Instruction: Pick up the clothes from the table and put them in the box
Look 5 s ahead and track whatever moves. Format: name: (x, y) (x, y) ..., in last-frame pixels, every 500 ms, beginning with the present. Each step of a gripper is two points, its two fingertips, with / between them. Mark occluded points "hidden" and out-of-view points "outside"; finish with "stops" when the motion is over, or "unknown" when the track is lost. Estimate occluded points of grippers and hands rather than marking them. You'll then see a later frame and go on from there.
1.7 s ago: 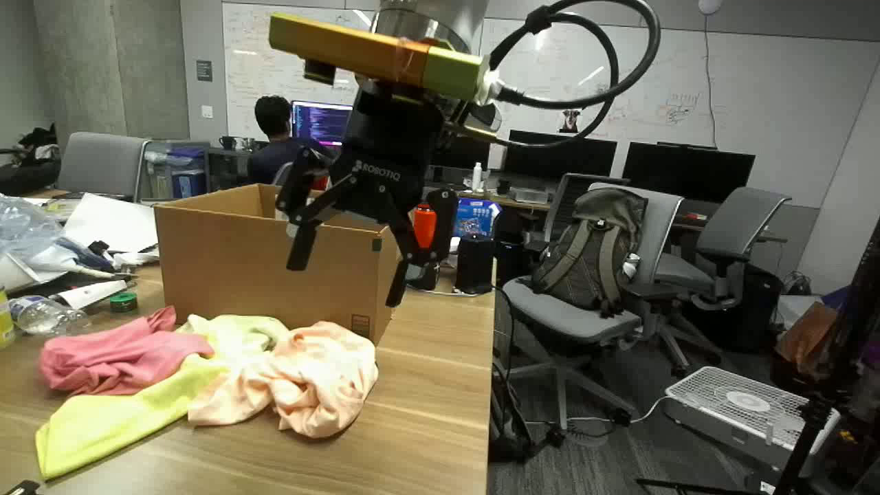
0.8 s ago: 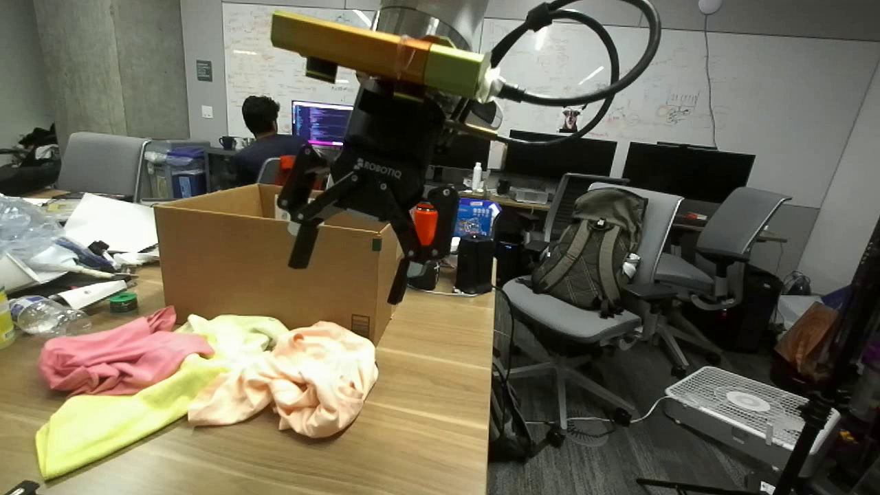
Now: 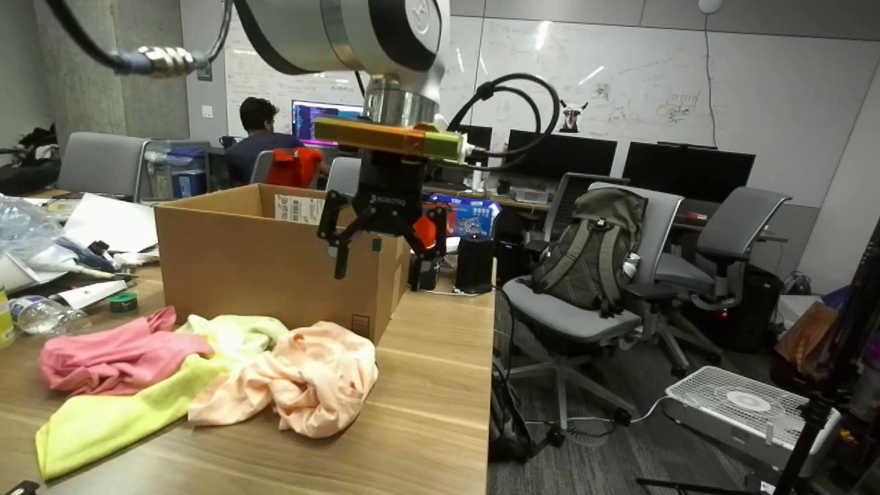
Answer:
gripper: (413, 291)/(343, 281) (403, 292)/(338, 285) (354, 301)/(291, 289) (308, 309)/(249, 295) (273, 332)/(222, 321) (302, 337)/(256, 328) (306, 338)/(262, 330) (322, 348)/(279, 339) (320, 361)/(276, 352) (292, 375)/(245, 364) (288, 377)/(242, 365)

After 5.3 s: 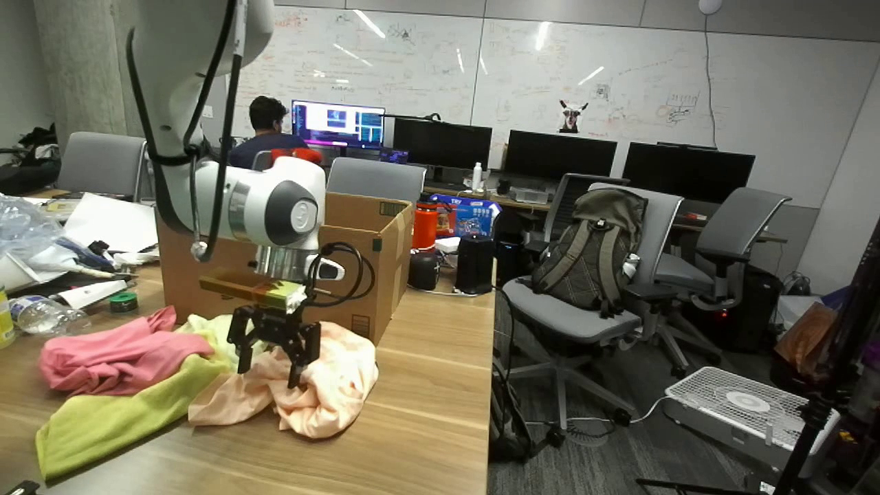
peach cloth: (294, 380) (294, 381) (293, 384) (295, 383) (299, 381) (304, 372) (310, 351) (316, 331) (331, 260) (330, 202) (319, 158)
gripper: (291, 387)/(245, 374) (289, 403)/(243, 389) (288, 417)/(241, 402) (295, 415)/(250, 400) (291, 408)/(271, 402) (285, 401)/(280, 399) (297, 364)/(293, 362) (321, 291)/(317, 290) (340, 201)/(336, 200) (335, 146)/(330, 146) (319, 100)/(315, 100)

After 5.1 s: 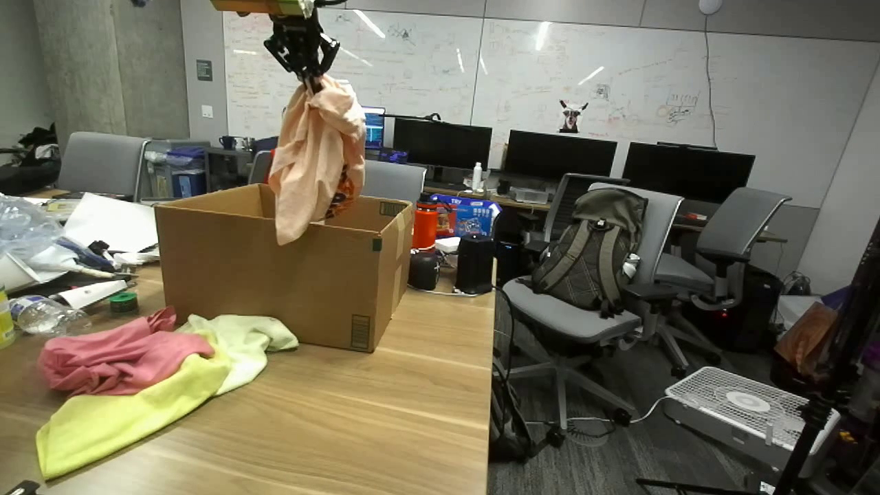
peach cloth: (318, 153) (325, 151) (332, 156) (337, 169) (340, 201) hidden hidden hidden hidden hidden hidden
gripper: (318, 96)/(314, 95) (324, 88)/(320, 88) (339, 106)/(335, 106) (339, 103)/(335, 103) (349, 106)/(329, 109) (364, 107)/(329, 114) (366, 110)/(330, 118) (357, 110)/(316, 120) (341, 130)/(293, 140) (325, 185)/(273, 191) (289, 238)/(235, 240)

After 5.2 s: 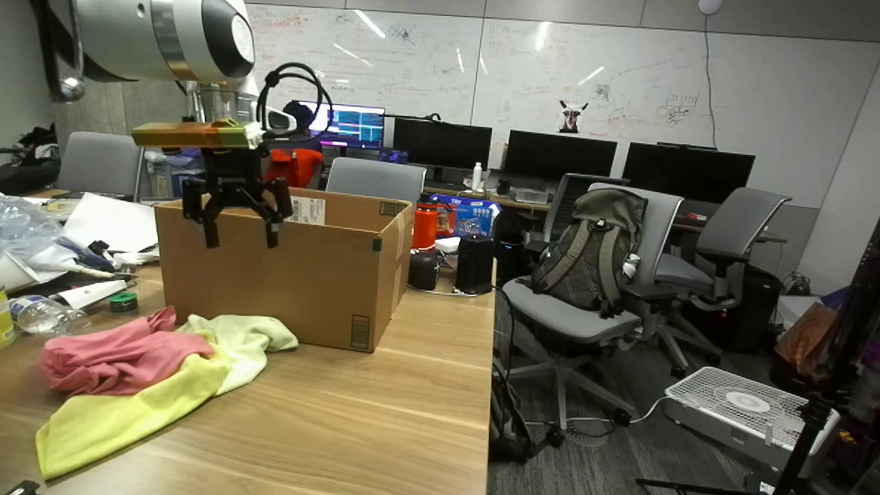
gripper: (272, 248)/(217, 249) (234, 266)/(174, 268) (205, 292)/(142, 295) (193, 312)/(129, 315) (179, 323)/(117, 323) (168, 335)/(106, 334) (167, 344)/(106, 341) (166, 359)/(105, 357) (174, 368)/(114, 365) (190, 356)/(135, 354) (195, 356)/(144, 353)

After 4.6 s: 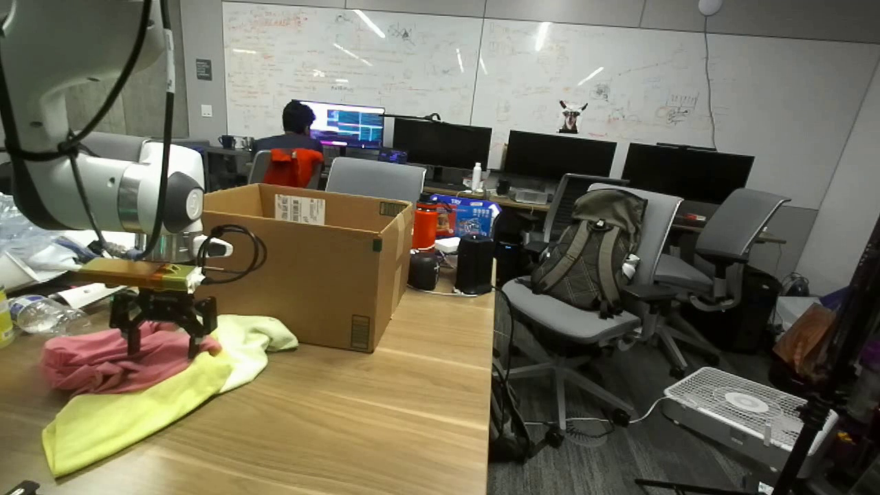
pink cloth: (124, 356) (124, 356) (125, 356) (128, 353) (138, 342) (155, 319) (175, 292) (195, 266) (227, 227) (251, 190) (267, 161)
gripper: (192, 356)/(137, 353) (193, 357)/(148, 355) (185, 360)/(172, 360) (188, 353)/(187, 353) (196, 320)/(195, 320) (201, 264)/(200, 264) (205, 228)/(204, 227) (221, 181)/(220, 180) (256, 131)/(255, 131) (281, 84)/(280, 84) (292, 55)/(291, 55)

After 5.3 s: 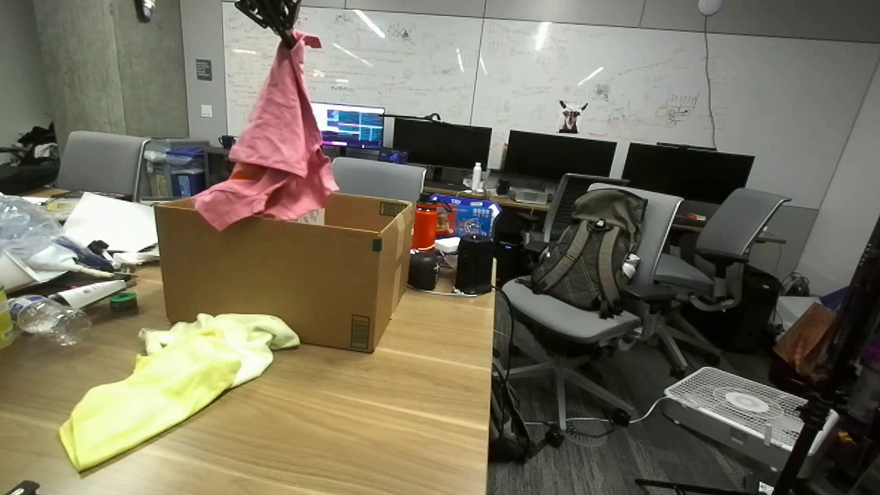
pink cloth: (275, 147) (279, 143) (284, 139) (299, 131) (326, 115) hidden hidden hidden hidden hidden hidden
gripper: (294, 46)/(293, 46) (293, 43)/(293, 43) (299, 40)/(299, 40) (311, 28)/(310, 28) (327, 21)/(326, 21) (341, 32)/(329, 33) (345, 32)/(320, 40) (332, 43)/(303, 52) (333, 50)/(301, 62) (331, 80)/(293, 93) (326, 127)/(282, 138)

